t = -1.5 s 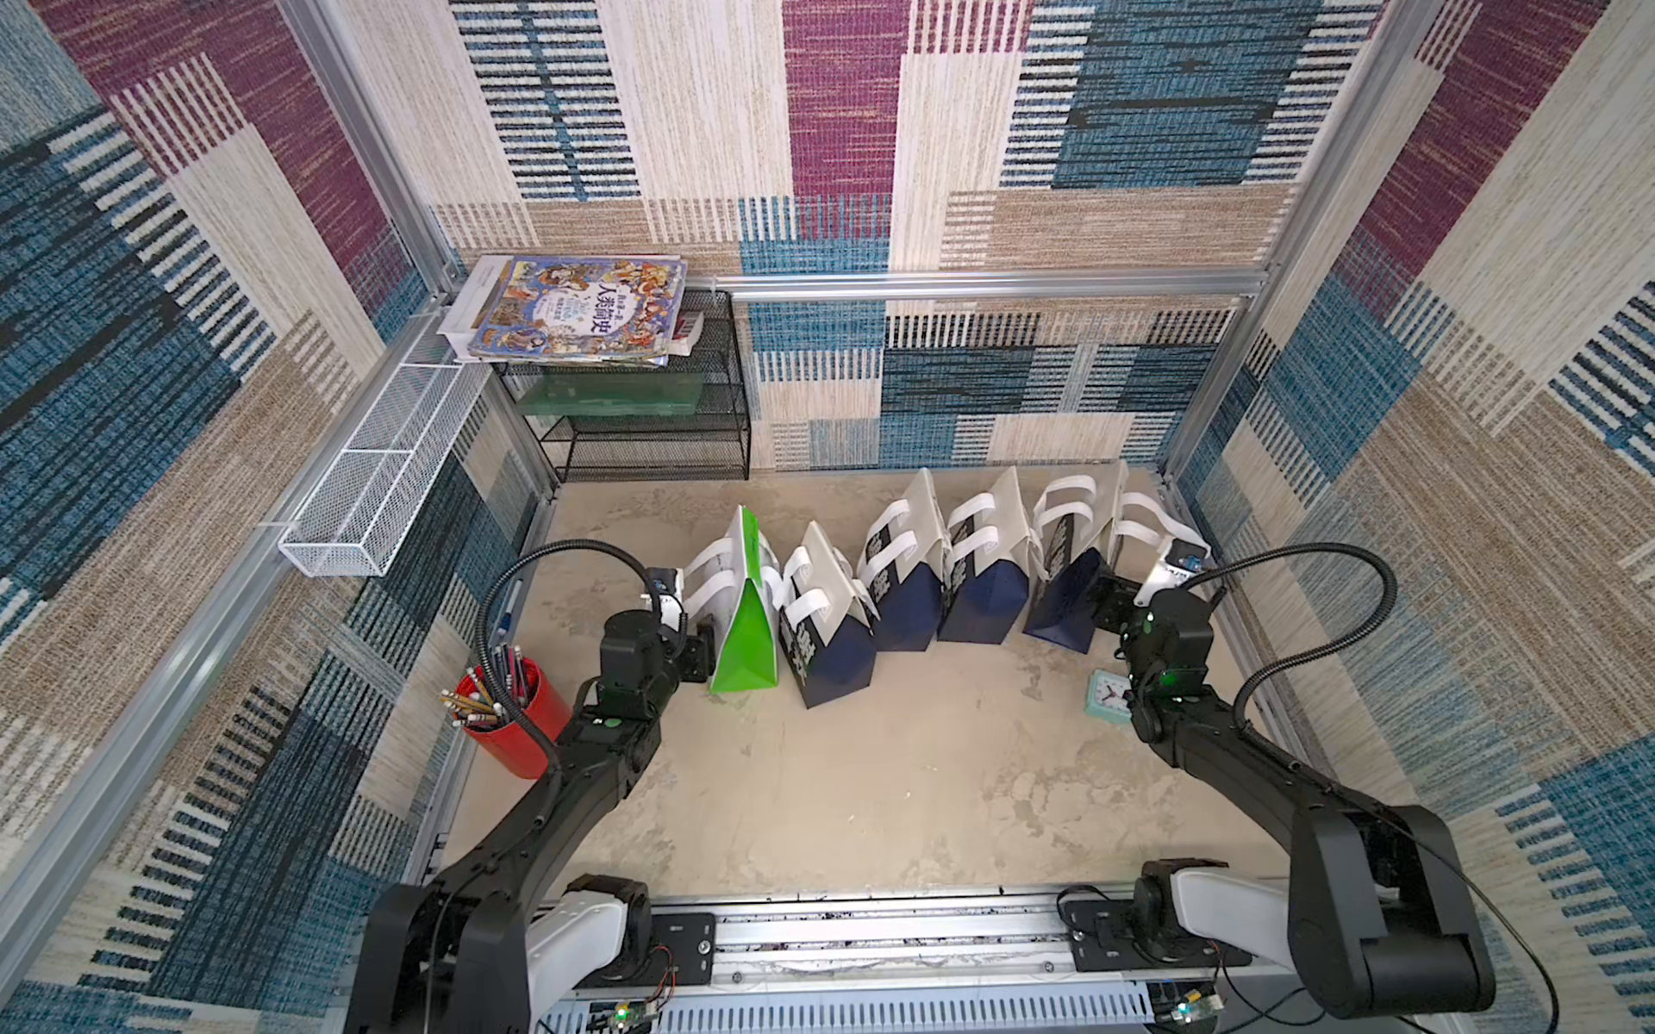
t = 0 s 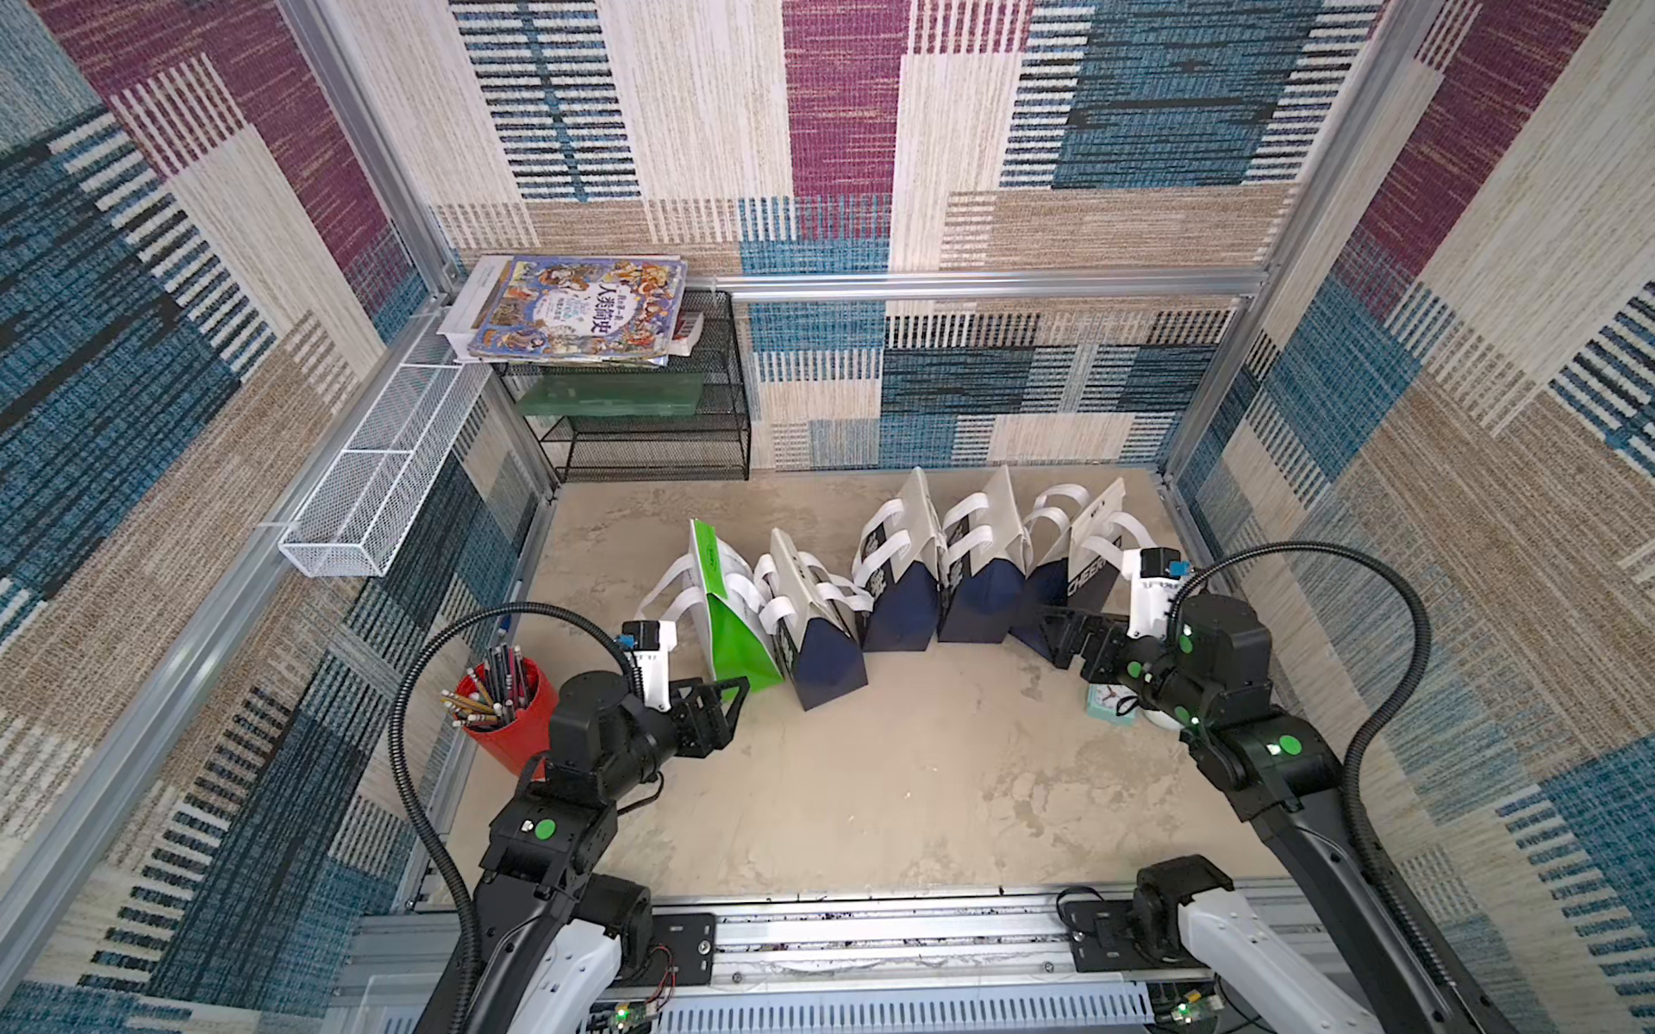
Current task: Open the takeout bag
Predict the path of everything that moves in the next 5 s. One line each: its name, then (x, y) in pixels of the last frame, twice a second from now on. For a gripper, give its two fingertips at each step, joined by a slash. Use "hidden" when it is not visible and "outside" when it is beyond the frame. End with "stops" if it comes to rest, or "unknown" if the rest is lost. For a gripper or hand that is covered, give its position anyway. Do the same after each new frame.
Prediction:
robot's left gripper: (703, 682)/(746, 682) (744, 696)/(776, 704) (728, 654)/(771, 657) (721, 623)/(764, 623) (723, 614)/(764, 618) (712, 622)/(757, 628) (714, 609)/(751, 607) (733, 597)/(741, 597) (735, 611)/(751, 611) (736, 603)/(737, 603) (732, 589)/(732, 590)
robot's right gripper: (1035, 612)/(1088, 618) (1091, 482)/(1158, 482) (897, 471)/(954, 426) (871, 487)/(926, 436) (855, 492)/(909, 440) (837, 502)/(892, 450) (832, 505)/(887, 453) (831, 508)/(885, 454) (777, 569)/(816, 499) (768, 556)/(809, 490) (741, 594)/(772, 527)

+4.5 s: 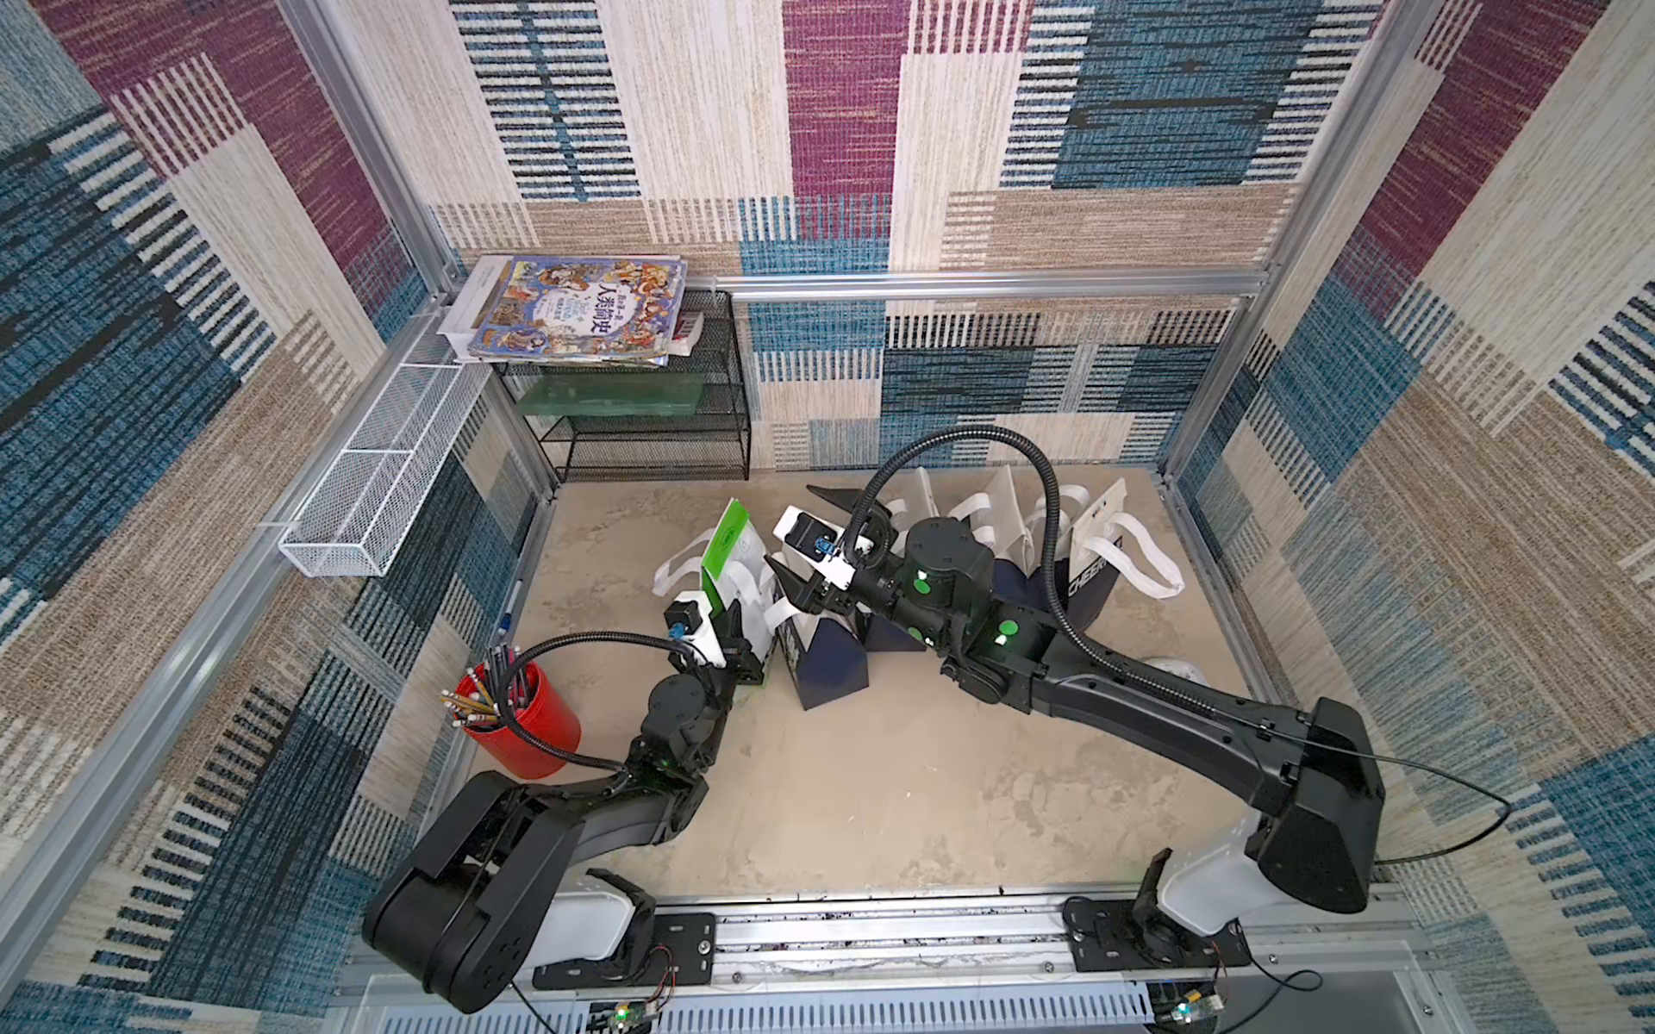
robot's right gripper: (768, 556)/(809, 490) (741, 594)/(772, 527) (724, 576)/(755, 516) (695, 597)/(721, 537) (682, 594)/(705, 540) (677, 576)/(694, 541) (689, 578)/(708, 543) (693, 589)/(714, 548) (688, 596)/(709, 554) stops

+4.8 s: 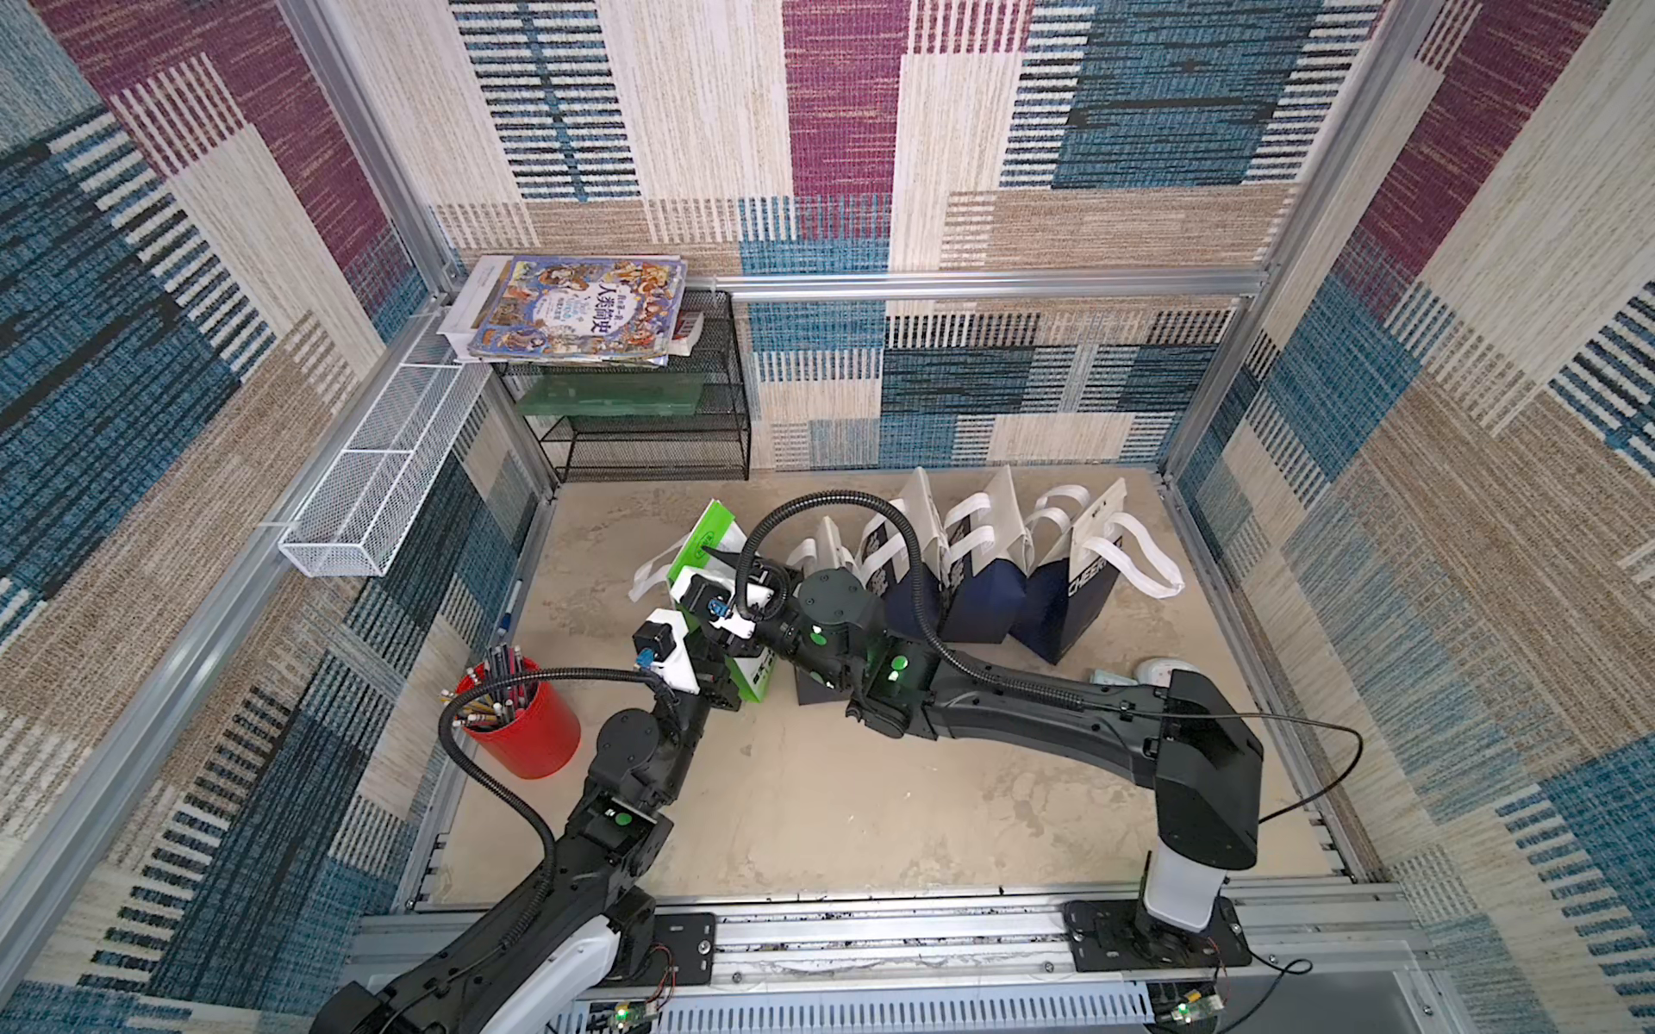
green and white takeout bag: (721, 600) (721, 602) (719, 609) (715, 621) (690, 611) (685, 602) (682, 590) (680, 572) (666, 579) stops
robot's left gripper: (719, 614)/(720, 614) (719, 614)/(720, 614) (717, 618)/(717, 618) (703, 623)/(704, 623) (696, 623)/(696, 623) (684, 624)/(685, 624) (684, 588)/(685, 588) (676, 563)/(677, 563) (667, 613)/(678, 608) (654, 659)/(682, 646) (701, 677)/(722, 673)
robot's right gripper: (686, 586)/(707, 548) (677, 574)/(690, 552) (671, 557)/(677, 548) (690, 536)/(692, 534) (692, 534)/(693, 532) (684, 546)/(720, 473) (778, 523)/(834, 466) (815, 538)/(872, 486) (833, 547)/(892, 497) (834, 547)/(897, 498) (846, 521)/(909, 481)

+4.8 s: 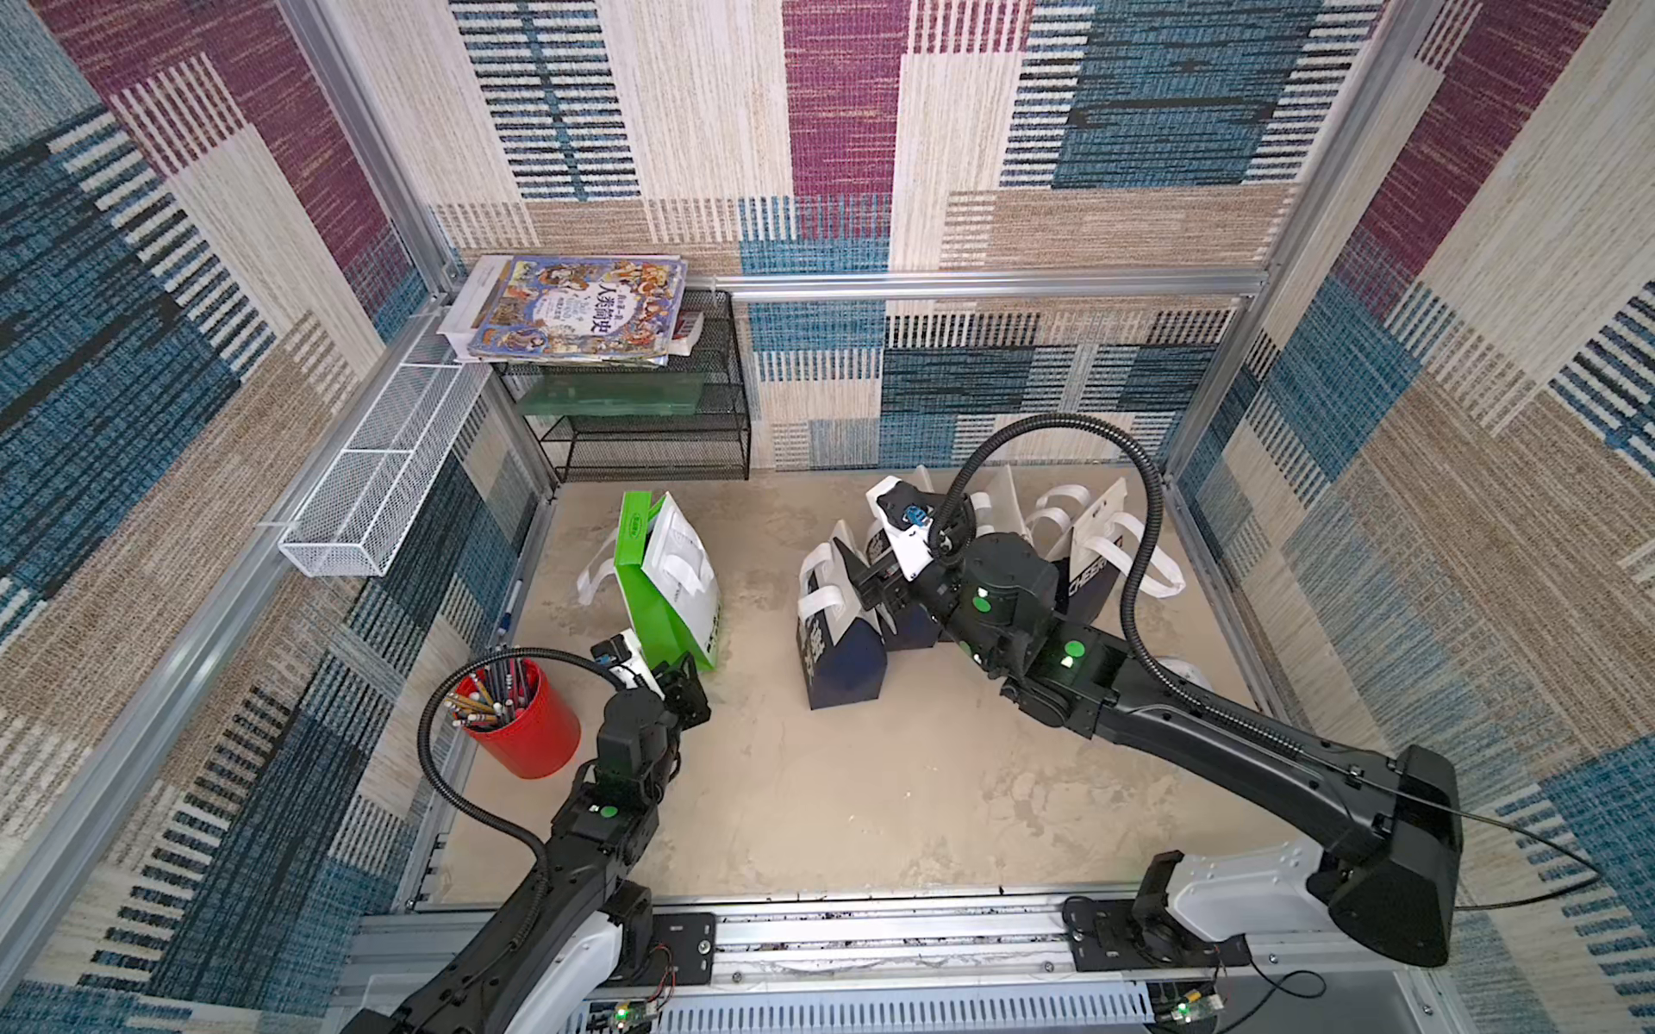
robot's left gripper: (667, 664)/(689, 655) (762, 681)/(785, 687) (817, 650)/(841, 658) (799, 618)/(816, 621) (784, 621)/(805, 626) (804, 660)/(825, 670) (844, 681)/(867, 694) (859, 642)/(877, 648) (869, 627)/(869, 627) stops
robot's right gripper: (839, 539)/(902, 492) (853, 517)/(915, 480) (871, 510)/(935, 476) (884, 508)/(947, 475) (876, 521)/(937, 484) (868, 547)/(923, 506) (869, 543)/(925, 504) (882, 539)/(939, 502) (880, 542)/(935, 502) (876, 571)/(928, 523) (858, 591)/(902, 537)

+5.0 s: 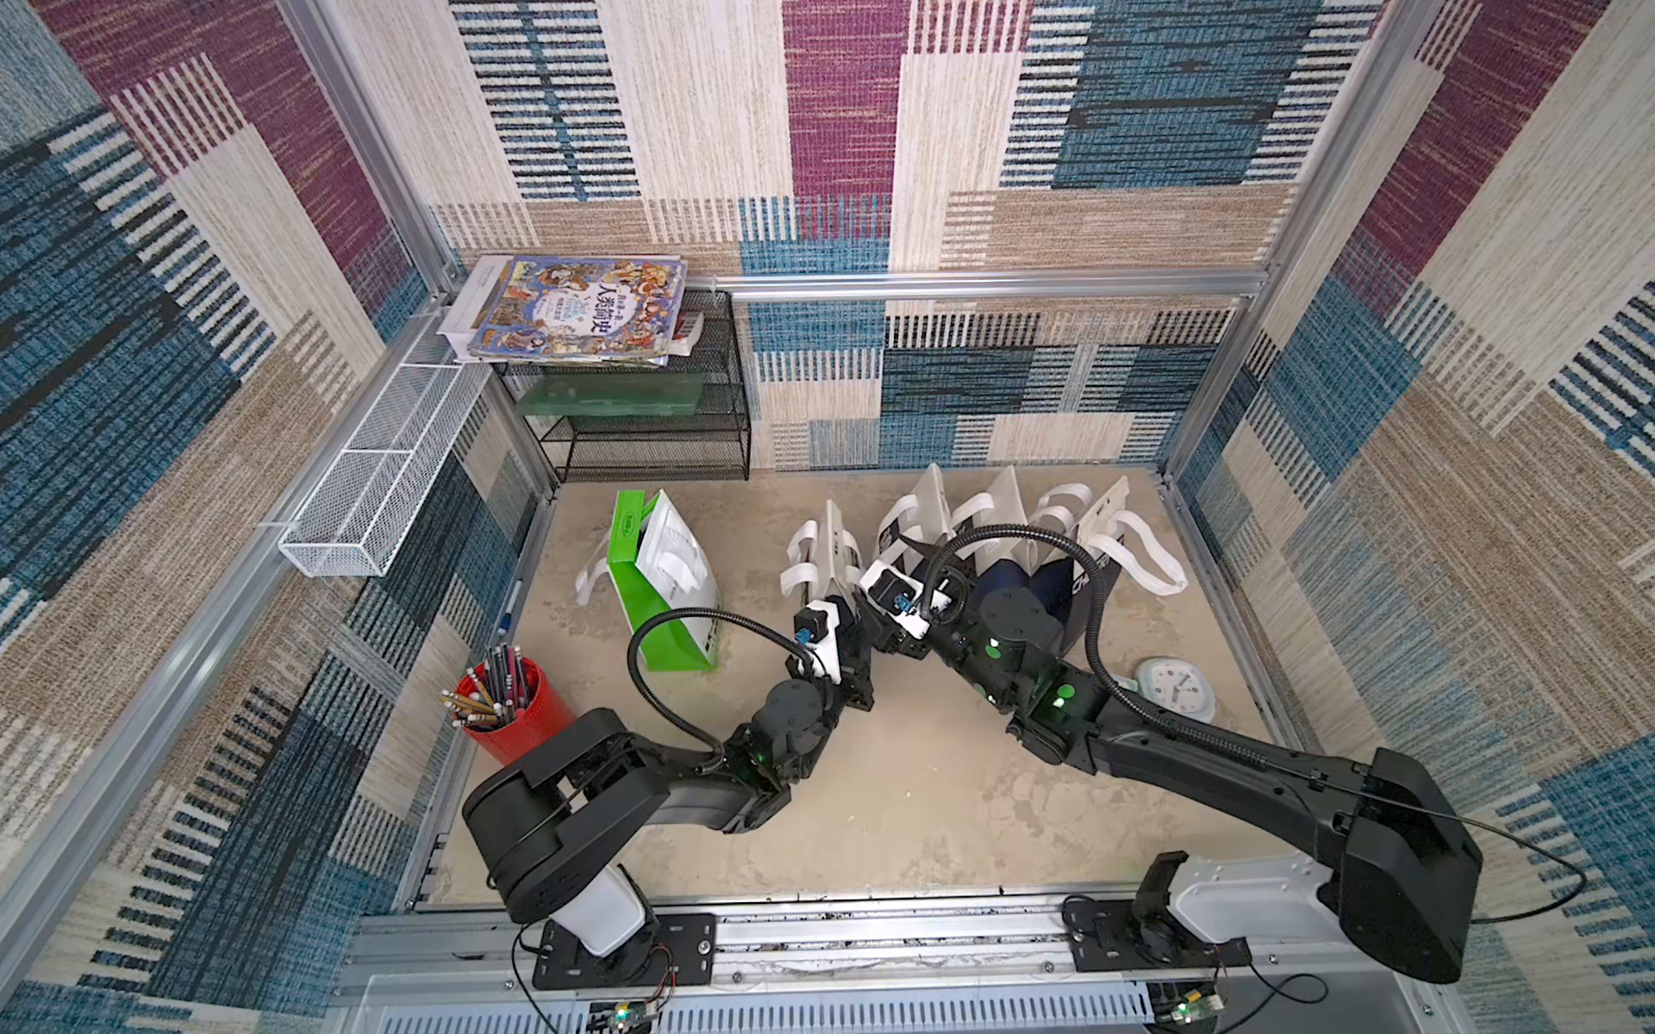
robot's left gripper: (861, 624)/(862, 625) (860, 626)/(861, 626) (860, 626)/(860, 626) (861, 625)/(861, 625) (861, 625)/(861, 625) (861, 625)/(861, 625) (859, 625)/(859, 625) (855, 622)/(856, 622) (822, 619)/(822, 619) (803, 619)/(804, 619) (796, 621)/(797, 620)
robot's right gripper: (857, 592)/(901, 537) (843, 595)/(881, 542) (837, 596)/(874, 543) (852, 590)/(890, 539) (838, 590)/(876, 539) (837, 584)/(869, 541) (831, 579)/(850, 552) (824, 559)/(826, 556) (816, 549)/(817, 547) stops

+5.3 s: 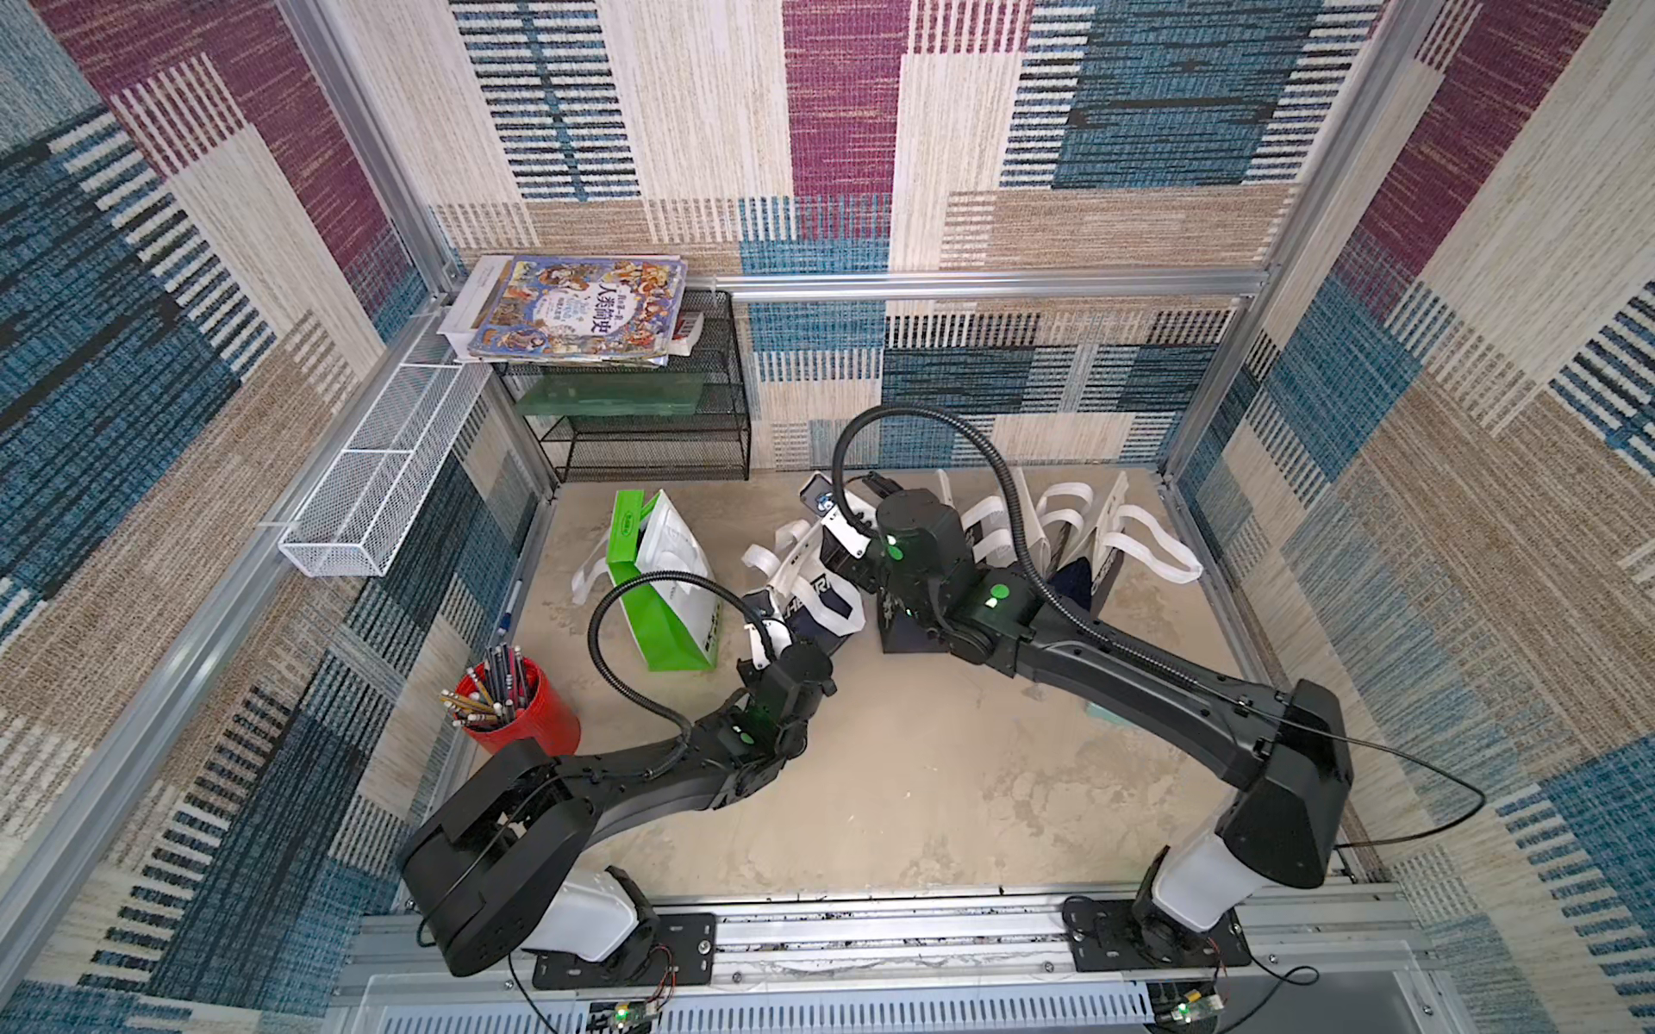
navy and white takeout bag: (809, 592) (804, 592) (804, 592) (800, 592) (791, 590) (797, 587) (796, 589) (790, 596) (781, 597) (771, 597) (763, 597)
robot's right gripper: (825, 530)/(862, 487) (834, 595)/(875, 546) (801, 579)/(843, 531) (795, 576)/(833, 536) (793, 559)/(807, 542) (810, 519)/(811, 517) (845, 467)/(882, 435) (825, 545)/(844, 531) (795, 563)/(802, 556) (774, 568)/(780, 566) (757, 573)/(763, 575)

